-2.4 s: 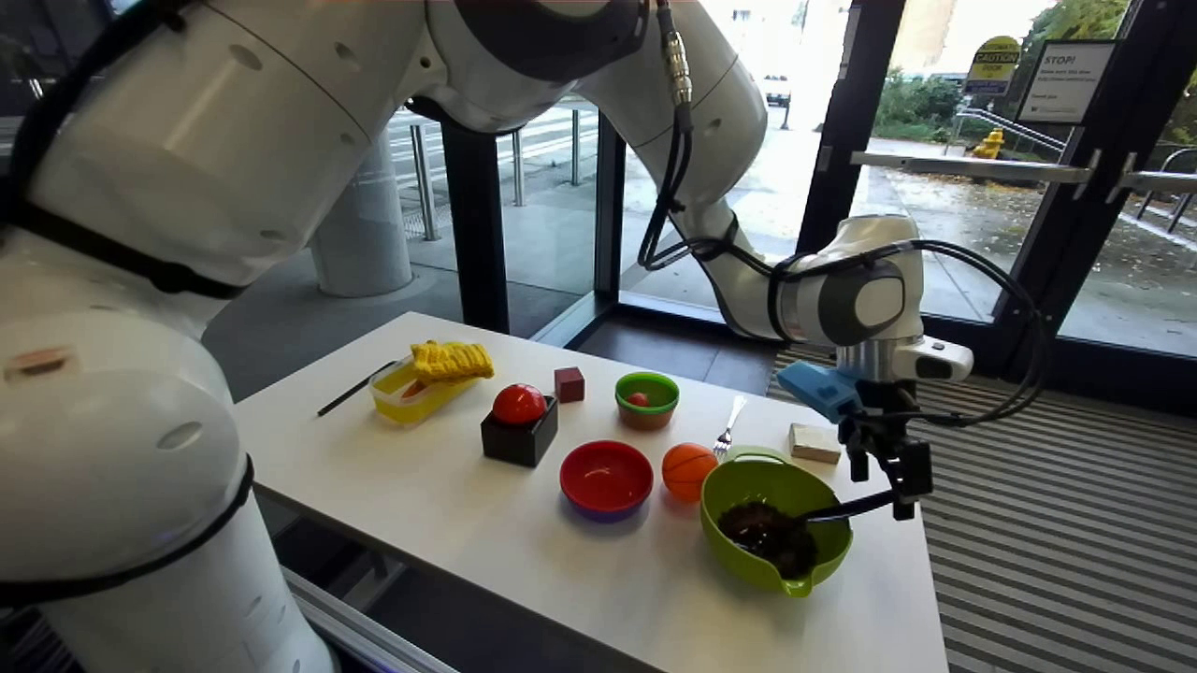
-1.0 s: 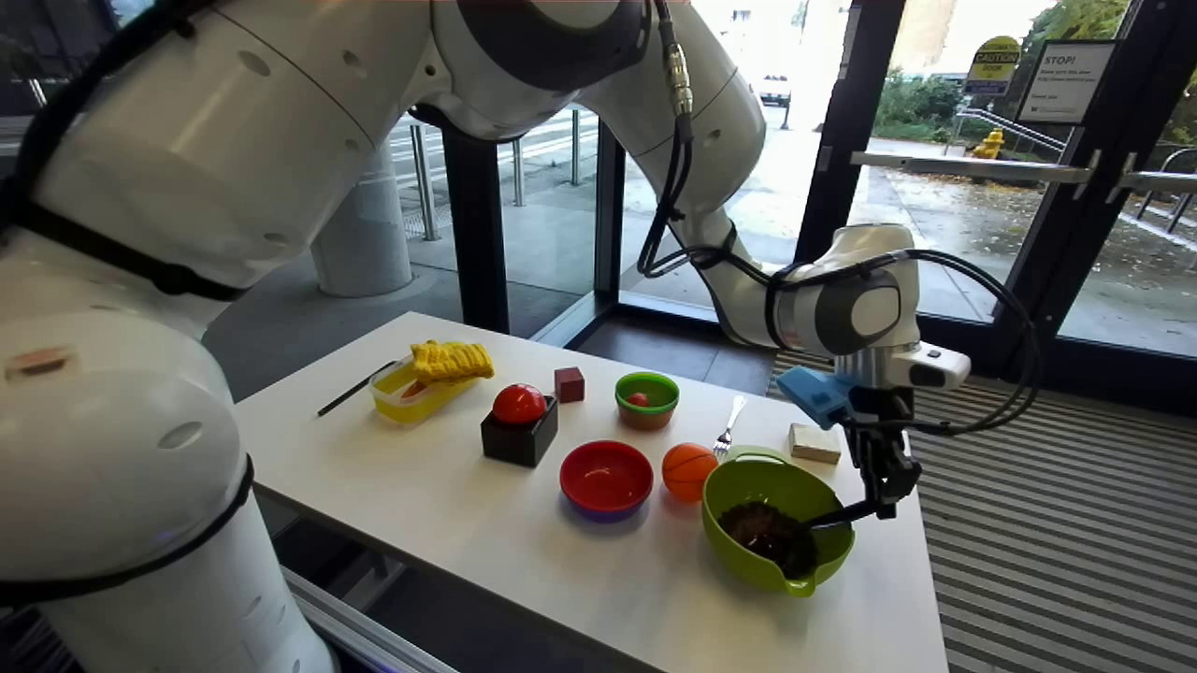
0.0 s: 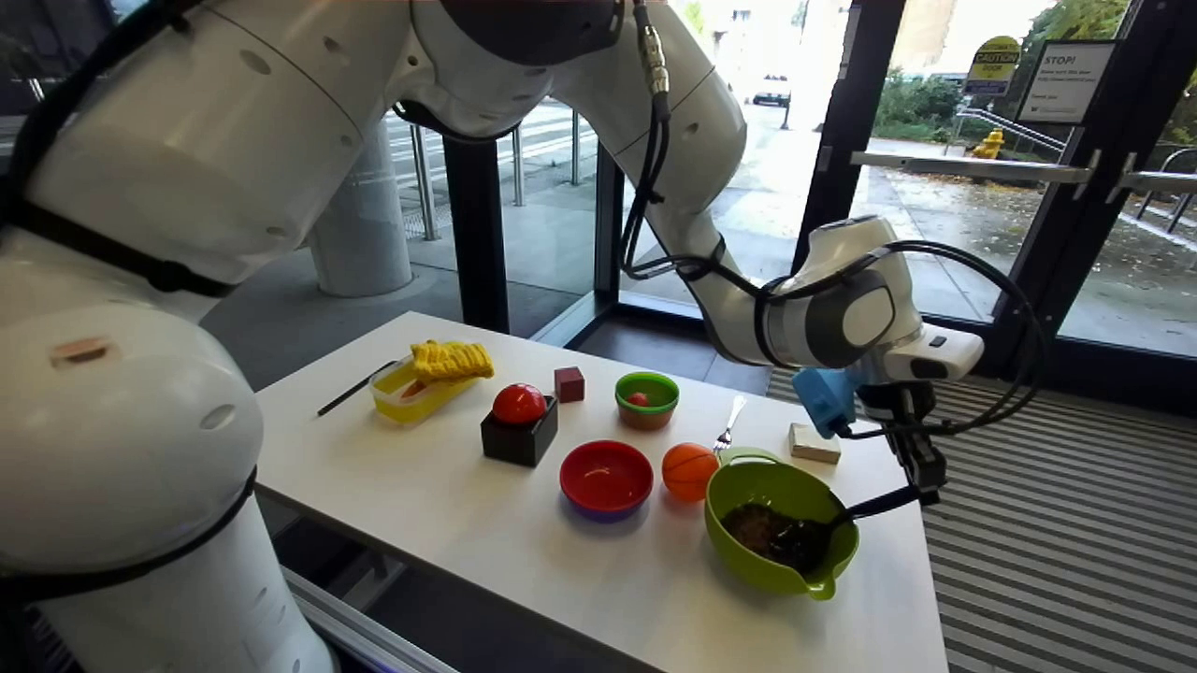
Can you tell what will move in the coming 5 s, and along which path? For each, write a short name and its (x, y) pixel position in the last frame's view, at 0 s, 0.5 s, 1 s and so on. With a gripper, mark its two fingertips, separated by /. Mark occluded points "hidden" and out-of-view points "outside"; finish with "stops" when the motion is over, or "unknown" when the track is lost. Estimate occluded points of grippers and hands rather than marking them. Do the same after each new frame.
black slotted spoon: (838, 523) (837, 511) (836, 498) (832, 491) (828, 493) (821, 500) (810, 511) (803, 525) (800, 534) (799, 538) (808, 534)
gripper: (931, 502)/(923, 492) (923, 495)/(915, 484) (923, 471)/(915, 460) (916, 468)/(910, 456) (910, 466)/(904, 454) (900, 480)/(894, 468) (889, 491)/(883, 478) (880, 515)/(873, 503) (878, 528)/(870, 516) (881, 530)/(872, 520) (889, 520)/(879, 511)

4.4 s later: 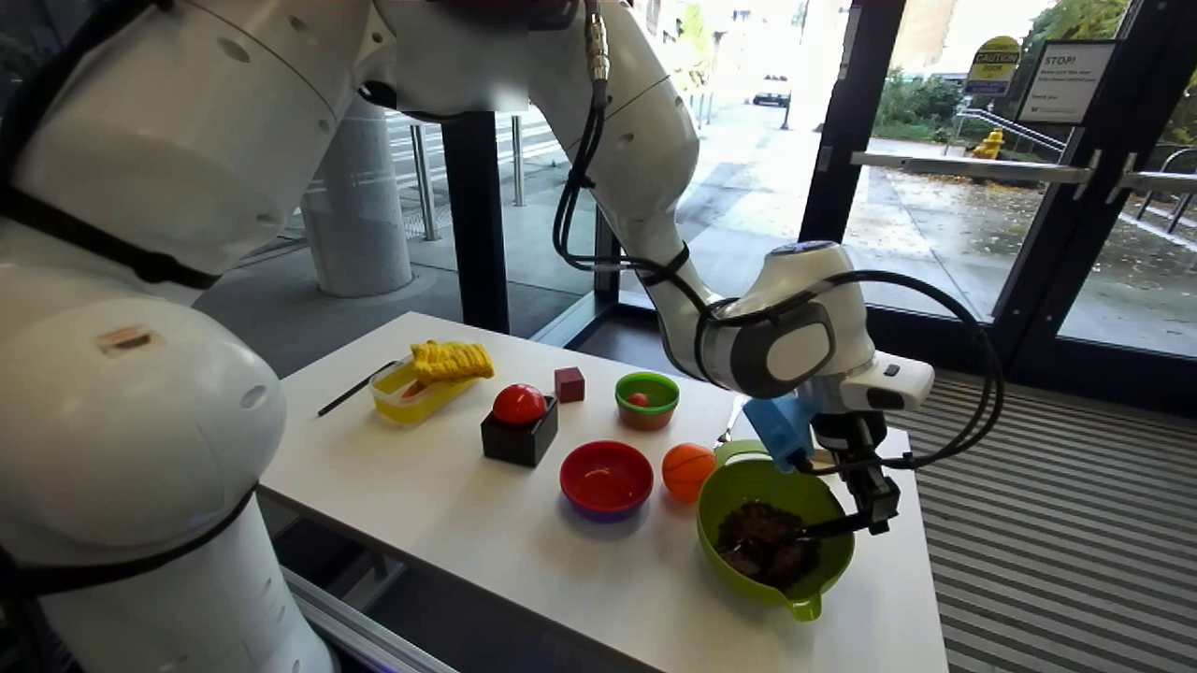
black slotted spoon: (797, 538) (807, 535) (811, 530) (812, 529) (812, 529) (811, 526) (817, 536) (831, 559) (843, 563) (854, 557) (870, 510)
gripper: (879, 531)/(870, 520) (889, 523)/(878, 514) (890, 510)/(880, 503) (890, 507)/(879, 501) (891, 507)/(880, 503) (884, 502)/(872, 500) (884, 494)/(870, 494) (883, 492)/(882, 492) (888, 490)/(887, 490) (900, 480)/(898, 480) (906, 426)/(905, 427)

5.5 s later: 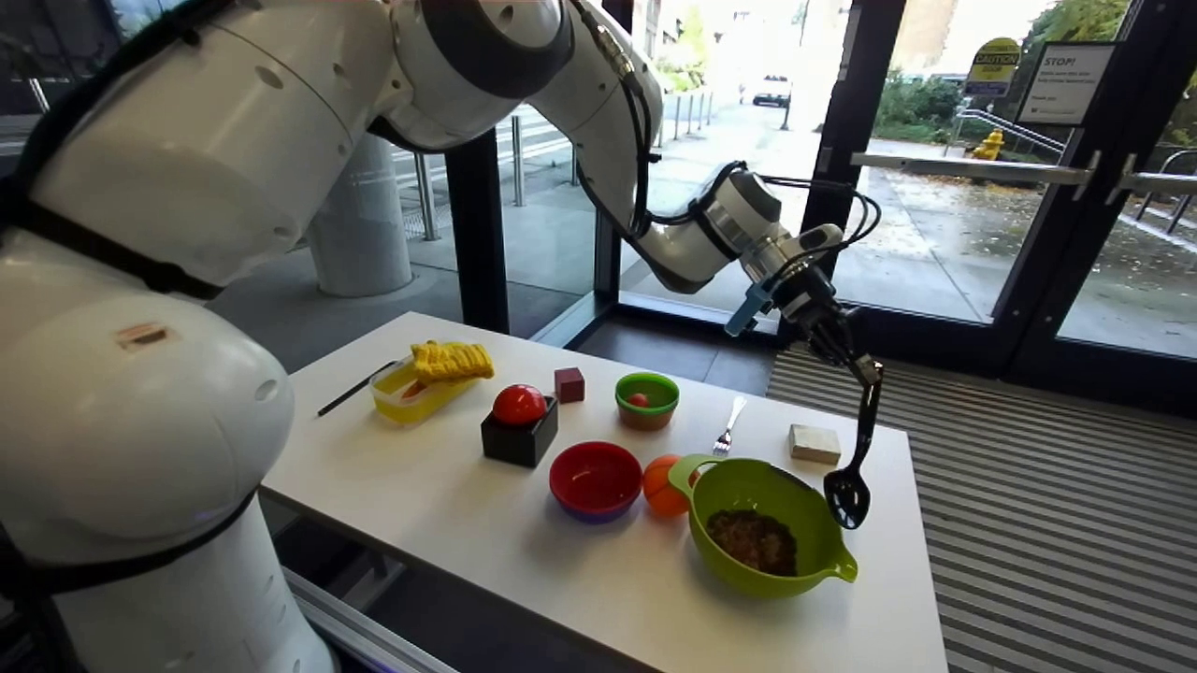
black slotted spoon: (857, 454) (810, 432) (789, 439) (765, 476) (756, 496) (768, 499) (783, 496) (791, 494) stops
gripper: (877, 383)/(876, 383) (829, 365)/(828, 365) (807, 375)/(805, 375) (794, 411)/(792, 411) (776, 436)/(775, 436) (791, 432)/(790, 432) (809, 422)/(808, 421) stops

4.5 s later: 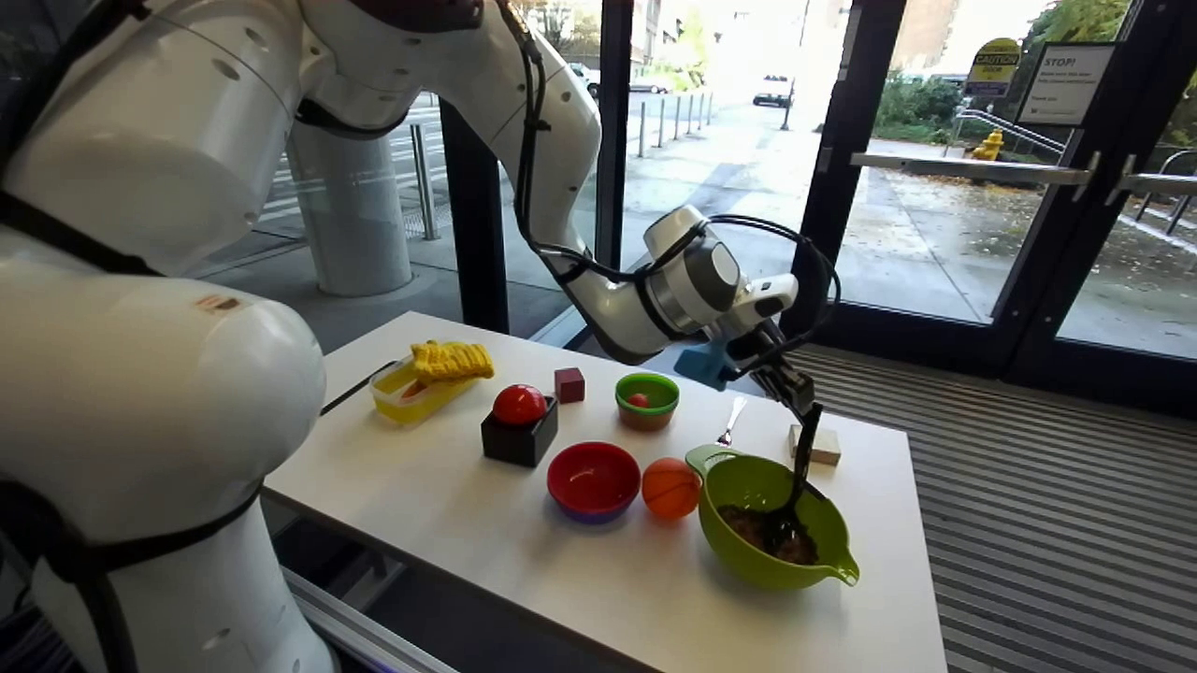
black slotted spoon: (791, 492) (792, 490) (793, 487) (791, 481) (794, 465) (799, 461) (804, 455) (816, 444) (823, 430) (815, 422) (814, 417)
gripper: (812, 423)/(811, 423) (812, 419)/(811, 419) (809, 418)/(808, 417) (805, 413)/(804, 412) (807, 396)/(806, 395) (812, 388)/(811, 388) (809, 383)/(808, 383) (815, 369)/(815, 369) (817, 349)/(816, 350) (805, 341)/(804, 342) (809, 331)/(808, 332)

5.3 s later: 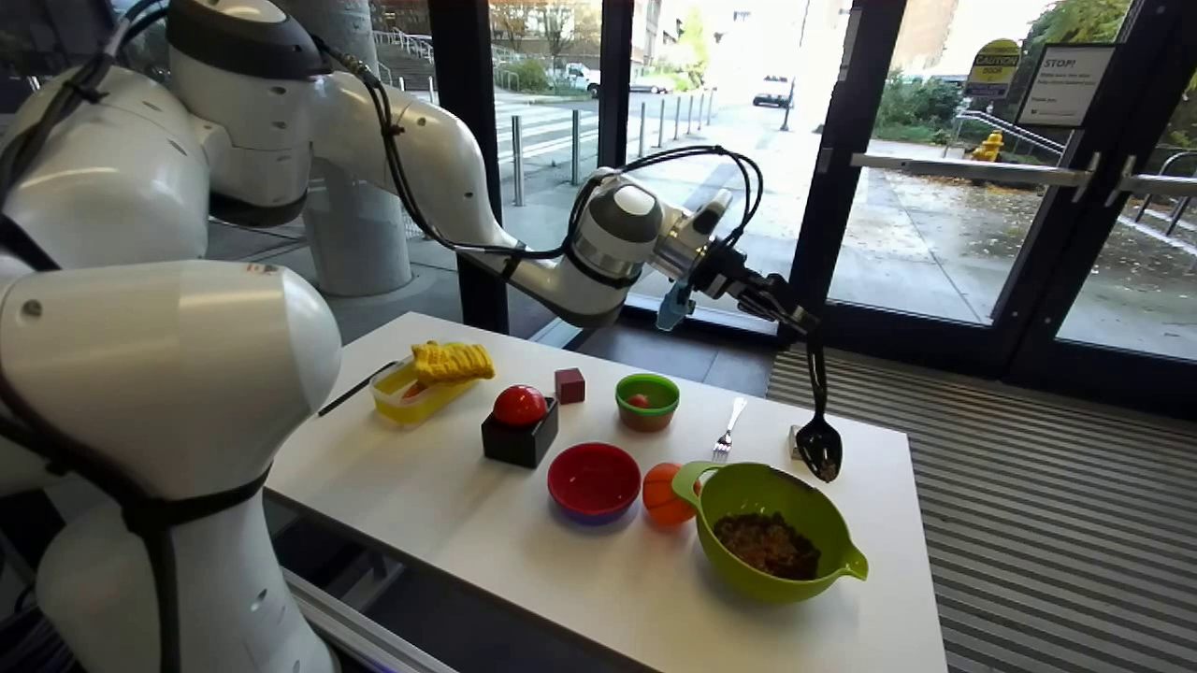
black slotted spoon: (817, 413) (805, 419) (790, 428) (774, 436) (769, 452) (764, 469) (765, 480) (775, 483) (786, 502) (790, 516) (789, 516)
gripper: (813, 326)/(812, 327) (806, 332)/(805, 332) (803, 342)/(802, 342) (796, 352)/(795, 351) (807, 358)/(806, 357) (795, 390)/(794, 389) (810, 420)/(807, 417) (842, 435)/(817, 417) (845, 458)/(805, 428) (863, 466)/(826, 434) (863, 446)/(822, 416)

